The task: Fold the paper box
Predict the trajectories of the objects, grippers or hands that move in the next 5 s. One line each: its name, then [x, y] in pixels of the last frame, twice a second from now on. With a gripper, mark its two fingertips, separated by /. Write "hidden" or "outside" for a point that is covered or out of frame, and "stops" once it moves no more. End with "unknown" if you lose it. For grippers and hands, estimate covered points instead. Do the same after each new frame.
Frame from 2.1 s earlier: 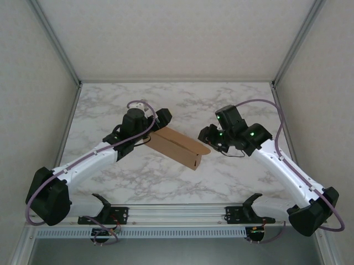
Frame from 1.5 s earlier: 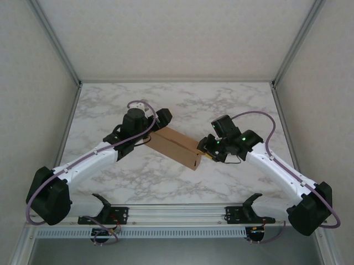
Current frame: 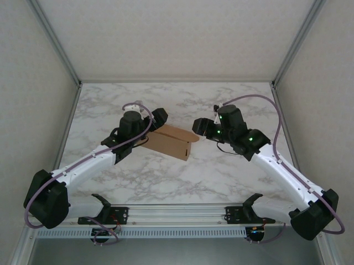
robot's left gripper: [150, 120]/[164, 112] [150, 120]/[164, 112] [150, 121]/[165, 113] [123, 113]/[138, 103] [122, 116]/[137, 106] [126, 122]/[140, 113] [128, 122]/[139, 113] [122, 123]/[135, 113] [110, 113]/[125, 103] [105, 116]/[122, 107] [100, 115]/[116, 103]
robot's right gripper: [194, 126]/[205, 129] [188, 132]/[199, 136] [185, 138]/[195, 141] [185, 138]/[195, 141] [184, 137]/[194, 140] [184, 137]/[193, 140] [184, 137]/[193, 140] [186, 136]/[198, 138] [185, 129]/[197, 123] [177, 137]/[184, 126] [173, 143]/[178, 124]

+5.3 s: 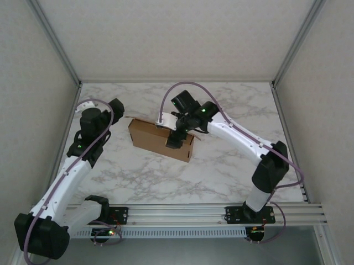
brown cardboard box: [161, 140] [161, 140] [160, 139] [160, 139] [160, 140] [161, 142] [166, 146] [170, 149] stops
robot's left gripper: [99, 113]/[115, 101] [97, 111]/[112, 100] [97, 112]/[113, 101] [97, 113]/[113, 101] [97, 113]/[112, 102] [96, 113]/[111, 102] [97, 114]/[113, 102] [98, 114]/[113, 103] [98, 114]/[114, 103] [101, 114]/[117, 104] [108, 99]/[129, 99]
robot's right gripper: [167, 143]/[170, 125] [165, 143]/[165, 130] [166, 141]/[166, 127] [160, 133]/[164, 115] [154, 140]/[160, 124] [158, 139]/[160, 131] [169, 147]/[167, 138] [172, 149]/[170, 139] [172, 152]/[170, 133] [170, 148]/[169, 128] [179, 114]/[193, 94]

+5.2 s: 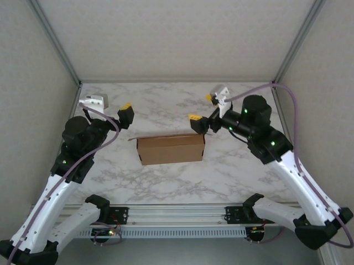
robot's left gripper: [105, 99]/[128, 103] [102, 124]/[125, 135] [122, 141]/[133, 152] [128, 140]/[135, 149] [129, 137]/[135, 144] [130, 130]/[135, 137] [133, 134]/[136, 138] stops
robot's right gripper: [189, 115]/[205, 98] [201, 140]/[211, 124] [205, 141]/[213, 128] [206, 137]/[211, 127] [204, 130]/[210, 121] [205, 132]/[211, 123] [206, 132]/[212, 122] [205, 133]/[211, 123] [206, 136]/[211, 126] [208, 135]/[210, 131] [207, 132]/[207, 132]

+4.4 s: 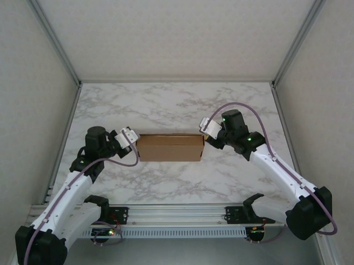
brown cardboard box: [170, 147] [171, 142] [172, 140] [173, 137] [174, 137] [175, 138] [176, 138] stops
robot's left gripper: [134, 135]/[134, 135] [135, 135]/[135, 135] [138, 133]/[138, 133] [139, 129]/[139, 129] [141, 126]/[141, 126] [142, 127]/[142, 127] [143, 127]/[143, 127] [144, 130]/[144, 130] stops
robot's right gripper: [207, 136]/[211, 130] [207, 133]/[207, 133] [205, 129]/[205, 129] [205, 127]/[205, 127] [205, 127]/[205, 127] [206, 128]/[206, 128] stops

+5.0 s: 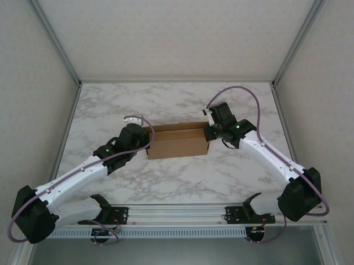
robot's right gripper: [209, 129]/[209, 129] [210, 131]/[210, 131] [211, 132]/[211, 132] [207, 135]/[216, 132] [210, 130]/[217, 128] [212, 133]/[212, 132] stops

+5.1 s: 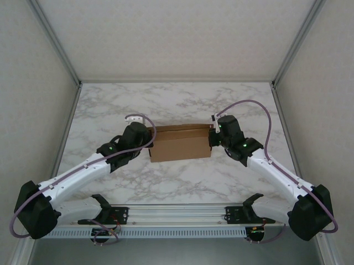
robot's left gripper: [147, 131]/[148, 131] [147, 132]/[147, 132] [147, 134]/[147, 134] [147, 139]/[147, 139] [148, 140]/[148, 140] [148, 140]/[148, 140] [149, 139]/[149, 139] [148, 141]/[150, 141] [147, 146]/[157, 148] [151, 146]/[160, 149] [147, 154]/[156, 156]
robot's right gripper: [211, 132]/[212, 132] [211, 132]/[212, 132] [212, 133]/[212, 133] [212, 135]/[213, 135] [208, 140]/[216, 139] [207, 134]/[216, 132] [199, 119]/[200, 119] [198, 125]/[198, 125] [197, 127]/[197, 127] [198, 126]/[198, 126] [195, 127]/[196, 127]

